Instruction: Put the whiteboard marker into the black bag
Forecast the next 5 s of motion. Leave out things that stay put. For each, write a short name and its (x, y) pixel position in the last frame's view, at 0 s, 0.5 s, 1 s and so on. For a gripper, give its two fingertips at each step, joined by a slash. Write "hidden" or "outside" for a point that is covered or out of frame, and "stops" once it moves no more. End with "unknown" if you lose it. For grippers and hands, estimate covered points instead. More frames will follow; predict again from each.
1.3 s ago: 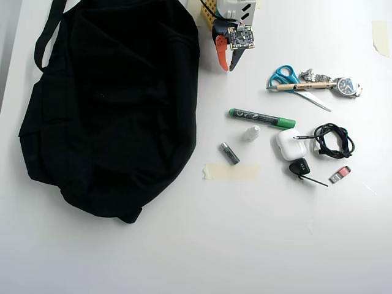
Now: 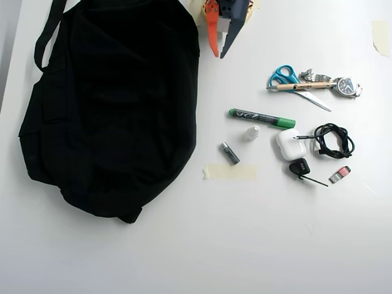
green whiteboard marker: (262, 118) (262, 118) (262, 118) (262, 118) (262, 118) (262, 118) (262, 119) (262, 123) (262, 130) (251, 127) (193, 109)
small white dropper bottle: (252, 134) (252, 134) (252, 134) (252, 134) (252, 134) (252, 134) (252, 134) (253, 137) (261, 160) (271, 185) (271, 185)
gripper: (219, 58)/(219, 58) (217, 79)/(217, 79) (236, 100)/(236, 100) (254, 107)/(254, 107) (264, 115)/(255, 108) (268, 122)/(251, 111) (266, 128)/(249, 116) (265, 134)/(249, 123) (263, 136)/(260, 133) (255, 134)/(252, 131) (197, 119)/(195, 115)

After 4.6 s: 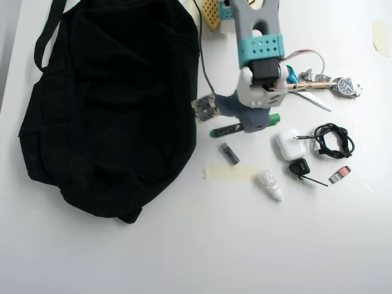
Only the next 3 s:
green whiteboard marker: (245, 126) (179, 104) (123, 95) (109, 111) (100, 121) stops
gripper: (248, 133)/(245, 130) (182, 112)/(181, 108) (113, 71)/(118, 61) (243, 62)/(243, 62) (230, 72)/(230, 72) stops

